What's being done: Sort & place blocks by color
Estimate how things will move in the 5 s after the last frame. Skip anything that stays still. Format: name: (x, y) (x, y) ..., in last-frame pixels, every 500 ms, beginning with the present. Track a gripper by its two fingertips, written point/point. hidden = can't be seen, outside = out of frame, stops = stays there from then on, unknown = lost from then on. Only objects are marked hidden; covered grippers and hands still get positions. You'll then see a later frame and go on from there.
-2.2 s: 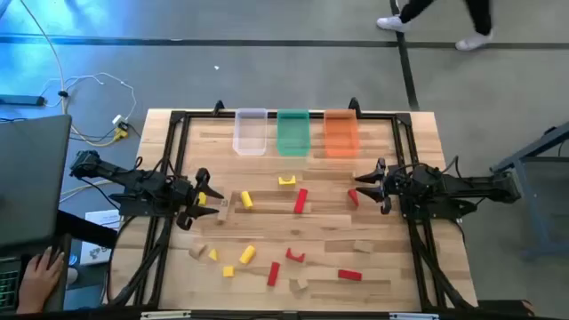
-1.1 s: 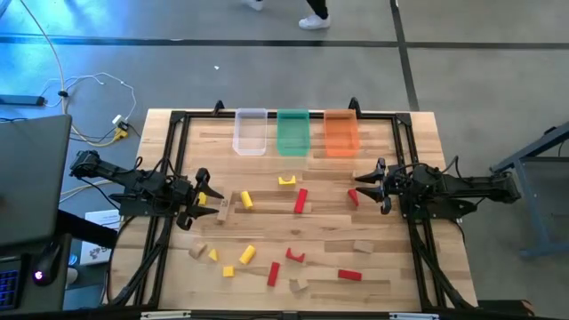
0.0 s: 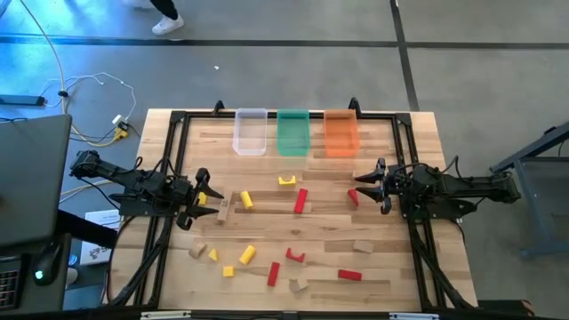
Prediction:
robot's left gripper: (224, 199)/(219, 212) (224, 200)/(219, 212) (224, 200)/(219, 212) (224, 199)/(220, 211) (226, 180)/(226, 190) (223, 173)/(223, 182) (222, 168)/(225, 175) (220, 183)/(227, 188) (221, 190)/(230, 195) stops

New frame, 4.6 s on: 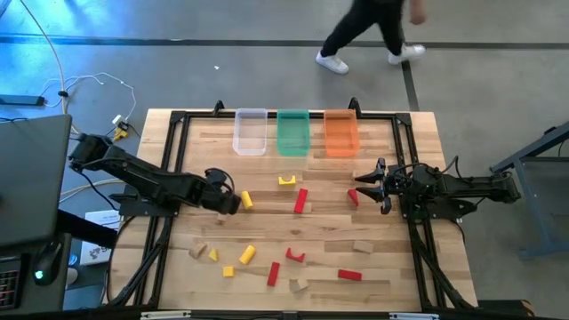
long natural wood plank block: (224, 207) (224, 207) (224, 207) hidden hidden (244, 141) (244, 129) (245, 116) hidden hidden hidden
robot's left gripper: (222, 191)/(231, 196) (223, 193)/(232, 198) (222, 196)/(231, 201) (224, 197)/(229, 200) (225, 187)/(230, 190) (238, 153)/(243, 156) (241, 118)/(246, 121) (245, 116)/(250, 118) (251, 118)/(256, 120) (248, 119)/(255, 123) (259, 120)/(265, 126)
robot's right gripper: (355, 188)/(354, 180) (355, 188)/(354, 180) (355, 188)/(354, 180) (355, 188)/(354, 180) (355, 188)/(354, 180) (355, 188)/(354, 180) (355, 188)/(354, 180) (355, 188)/(354, 180) (355, 188)/(354, 181) (355, 186)/(354, 181) (358, 174)/(358, 168)

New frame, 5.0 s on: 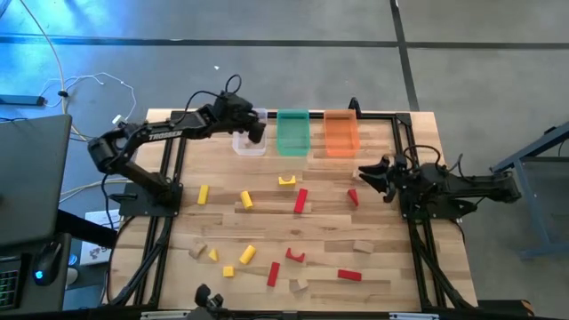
small red block: (353, 196) (353, 196) hidden hidden hidden hidden (336, 170) (342, 134) (340, 123) stops
robot's left gripper: (259, 120)/(265, 126) (260, 132)/(265, 139) (260, 137)/(265, 145) (260, 137)/(264, 145) (260, 137)/(264, 145) (260, 138)/(265, 146) (264, 146)/(267, 156) (254, 168)/(256, 178) (244, 183)/(244, 193) (228, 187)/(231, 196) (211, 191)/(217, 198)
robot's right gripper: (358, 174)/(358, 168) (356, 174)/(359, 170) (351, 195)/(357, 192) (352, 200)/(360, 197) (351, 203)/(356, 200) (347, 199)/(348, 198) (335, 175)/(335, 174) (341, 138)/(341, 138) (340, 129)/(341, 128) (338, 129)/(342, 128) (333, 130)/(339, 129)

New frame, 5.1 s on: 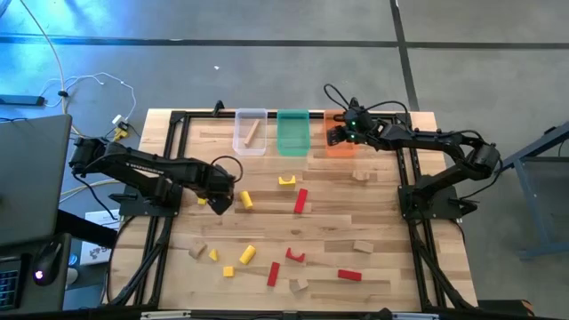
small red block: (339, 121) hidden hidden hidden hidden (337, 132) stops
yellow rectangular block: (203, 195) (203, 195) (203, 195) (203, 194) (221, 187) (252, 170) (263, 148) (272, 130) (284, 126) (292, 132) (295, 141)
robot's left gripper: (209, 190)/(216, 198) (199, 190)/(209, 194) (199, 193)/(209, 195) (201, 192)/(209, 195) (220, 185)/(223, 187) (260, 175)/(262, 177) (266, 151)/(269, 153) (269, 126)/(271, 128) (284, 125)/(287, 127) (290, 129)/(293, 132) (289, 127)/(295, 132)
robot's right gripper: (331, 130)/(336, 129) (325, 133)/(329, 131) (322, 137)/(327, 134) (321, 136)/(325, 133) (316, 145)/(320, 141) (316, 160)/(320, 156) (328, 167)/(333, 163) (329, 168)/(334, 164) (329, 168)/(334, 164) (337, 171)/(342, 167) (347, 175)/(352, 170)

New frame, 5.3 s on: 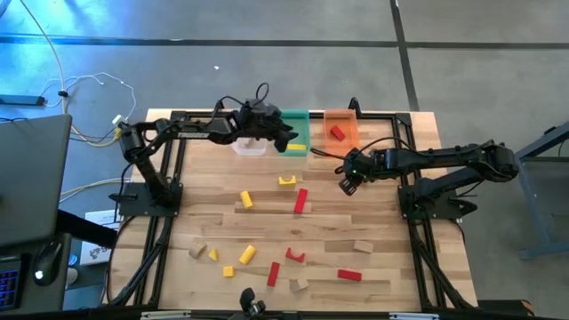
robot's left gripper: (293, 129)/(297, 135) (276, 144)/(279, 152) (273, 155)/(275, 164) stops
robot's right gripper: (347, 175)/(352, 170) (348, 175)/(354, 167) (353, 175)/(359, 167) (349, 175)/(354, 166) (360, 180)/(363, 170) (364, 184)/(367, 175) (365, 184)/(366, 179) (362, 187)/(364, 183) (352, 184)/(352, 184) (351, 210)/(355, 202) (358, 234)/(362, 224)

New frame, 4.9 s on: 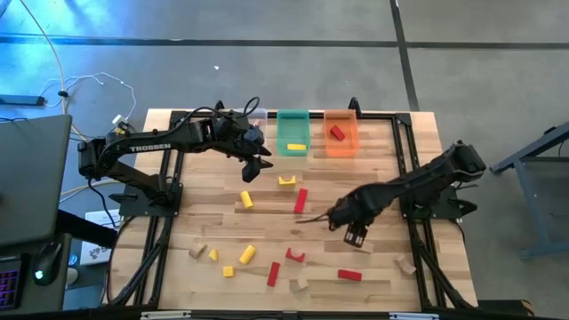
natural wood rectangular block: (364, 246) hidden hidden hidden hidden hidden hidden hidden (285, 177) stops
robot's left gripper: (271, 155)/(272, 165) (271, 155)/(272, 165) (271, 155)/(272, 165) (271, 155)/(272, 165) (271, 155)/(272, 165) (272, 156)/(271, 167) (274, 164)/(272, 175) (278, 172)/(276, 184) (283, 167)/(282, 180) stops
robot's right gripper: (357, 230)/(361, 220) (360, 250)/(362, 239) (361, 252)/(364, 242) (361, 254)/(364, 246) (353, 249)/(356, 244) (328, 224)/(330, 218) (309, 197)/(310, 191) (293, 187)/(295, 180) (285, 180)/(286, 173) stops

